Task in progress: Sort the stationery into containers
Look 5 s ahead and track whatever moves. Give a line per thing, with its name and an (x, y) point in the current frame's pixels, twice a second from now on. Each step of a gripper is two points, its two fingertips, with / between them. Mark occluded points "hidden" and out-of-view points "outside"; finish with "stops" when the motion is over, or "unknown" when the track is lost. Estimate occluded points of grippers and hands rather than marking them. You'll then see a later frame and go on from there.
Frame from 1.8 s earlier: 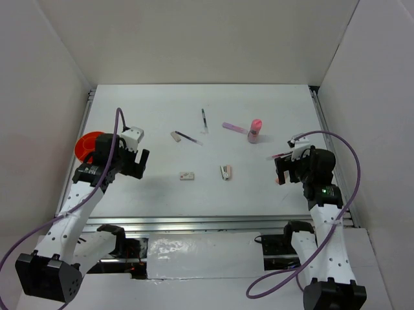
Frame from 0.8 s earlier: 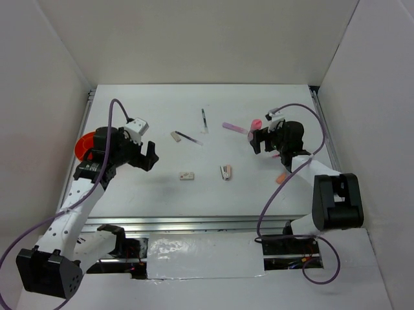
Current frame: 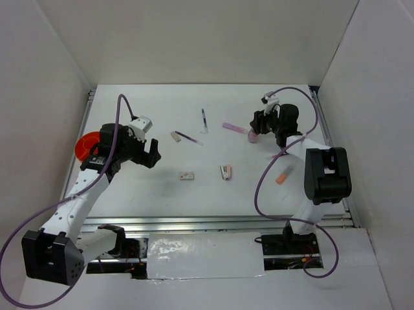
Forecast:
pink-capped clear tube: (255, 131) (254, 131) (246, 134) (192, 138) (167, 160) (166, 161) (166, 161) (166, 161) (166, 161) (160, 156) (138, 146)
robot's left gripper: (143, 147)/(160, 156) (142, 146)/(159, 155) (139, 145)/(157, 153) (117, 138)/(136, 139) (104, 135)/(125, 135) (105, 139)/(126, 140) (106, 140)/(127, 142) (142, 154)/(156, 161) (154, 152)/(169, 161) (162, 149)/(169, 154) (136, 127)/(145, 130)
robot's right gripper: (250, 123)/(259, 119) (249, 124)/(256, 120) (241, 127)/(248, 122) (187, 133)/(191, 124) (157, 160)/(160, 151) (157, 160)/(160, 150) (155, 155)/(162, 141) (214, 109)/(227, 99) (243, 127)/(257, 121) (242, 130)/(255, 124) (241, 131)/(253, 125)

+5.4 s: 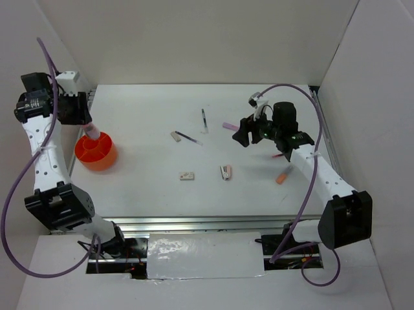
pink-capped clear tube: (87, 127) (87, 133) (86, 135) (91, 141) (96, 147) stops
dark purple pen: (189, 138) (189, 138) (189, 138) (189, 138) (189, 138) (189, 138) (189, 138) (189, 138) (190, 139) (193, 142) (196, 149)
robot's left gripper: (80, 118)/(92, 118) (80, 125)/(91, 125) (75, 126)/(87, 126) (81, 133)/(92, 133) (84, 135)/(99, 135) (82, 129)/(98, 129) (82, 124)/(100, 125) (84, 122)/(101, 125) (85, 122)/(102, 125) (92, 108)/(109, 116) (167, 136)/(168, 152)
robot's right gripper: (233, 136)/(244, 128) (229, 135)/(240, 127) (228, 136)/(239, 127) (225, 133)/(236, 126) (203, 115)/(212, 112) (199, 128)/(207, 124) (196, 132)/(202, 129) (184, 138)/(189, 133) (192, 143)/(195, 140) (198, 150)/(199, 149) (207, 132)/(208, 132)

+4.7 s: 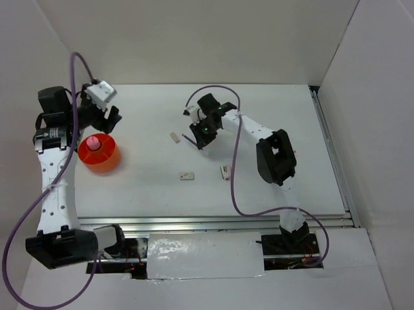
dark purple pen: (195, 143) (197, 152) (190, 159) hidden hidden hidden (74, 129) (69, 135) (70, 137) (74, 136) (85, 144)
robot's left gripper: (107, 103)/(122, 116) (176, 147)/(175, 160) (195, 173)/(189, 182) (196, 174)/(190, 184) (196, 173)/(195, 175) (188, 171)/(188, 174) (77, 104)/(80, 105) (66, 115)/(69, 115) (71, 119)/(73, 120) (74, 116)/(76, 117) (77, 120)/(83, 122)
robot's right gripper: (199, 148)/(200, 147) (205, 145)/(206, 146) (189, 160)/(190, 161) (185, 166)/(185, 167) (183, 166)/(184, 167) (205, 141)/(213, 147) (214, 133)/(221, 138) (212, 135)/(218, 140) (212, 135)/(218, 139) (212, 135)/(218, 139) (212, 132)/(219, 135)

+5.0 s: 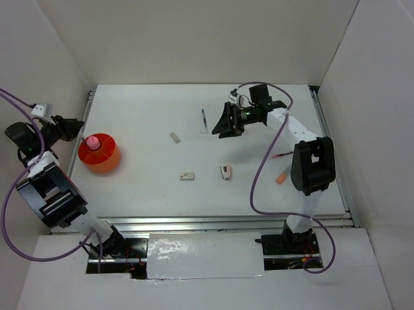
dark green pen: (204, 121) (204, 121) (204, 121) (204, 121) (205, 122) (202, 132) (201, 147) (196, 160) (185, 169) stops
robot's left gripper: (77, 120)/(83, 121) (74, 118)/(83, 120) (77, 102)/(88, 104) (82, 102)/(94, 105) (82, 104)/(94, 107) (82, 104)/(94, 107) (88, 106)/(101, 112) (148, 136)/(153, 148) (175, 173)/(174, 181) (182, 169)/(181, 179) (187, 170)/(186, 180)
robot's right gripper: (212, 132)/(219, 136) (215, 117)/(224, 117) (201, 123)/(209, 122) (204, 128)/(211, 127) (207, 129)/(209, 129) (206, 140)/(208, 140) (207, 151)/(207, 151) (201, 163)/(201, 163) (193, 176)/(193, 176) (191, 178)/(191, 178) (190, 178)/(190, 178)

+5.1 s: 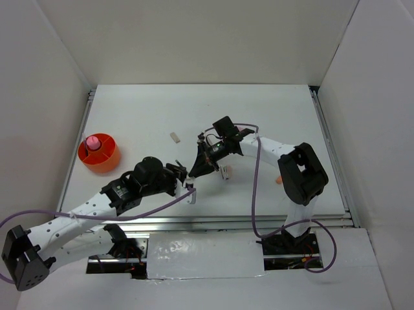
dark green pen: (186, 172) (185, 172) (184, 171) (184, 172) (184, 174) hidden (85, 128) (73, 130) (72, 133) (78, 133) (82, 142)
robot's left gripper: (186, 168)/(185, 179) (185, 167)/(185, 174) (185, 170)/(185, 174) (186, 169)/(186, 173) (186, 171)/(186, 173) (162, 154)/(163, 155) (94, 127)/(96, 128) (64, 128)/(66, 128) (66, 132)/(67, 132) (76, 132)/(78, 132) (81, 143)/(82, 143)
robot's right gripper: (190, 177)/(190, 177) (189, 176)/(189, 176) (188, 176)/(188, 176) (188, 175)/(188, 175) (185, 171)/(189, 177) (204, 148)/(208, 155) (211, 145)/(215, 151) stops

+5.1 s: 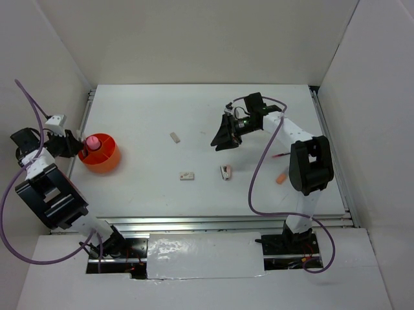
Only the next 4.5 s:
red pen: (281, 155) (281, 155) (281, 155) (281, 155) (281, 155) (281, 154) (278, 151) (271, 146) (256, 131) (204, 133)
robot's left gripper: (80, 143)/(83, 144) (68, 129)/(79, 132) (103, 112)/(115, 123) (121, 123)/(131, 135) (124, 124)/(133, 137) (125, 125)/(134, 137) (125, 126)/(134, 138) (124, 124)/(134, 135) (124, 121)/(133, 127) (157, 119)/(165, 126)
robot's right gripper: (211, 144)/(215, 149) (222, 136)/(228, 138) (270, 137)/(275, 135) (289, 148)/(293, 143) (292, 151)/(294, 145) (288, 154)/(289, 149) (288, 153)/(288, 151) (284, 153)/(284, 152) (257, 132)/(257, 132) (200, 138)/(200, 138)

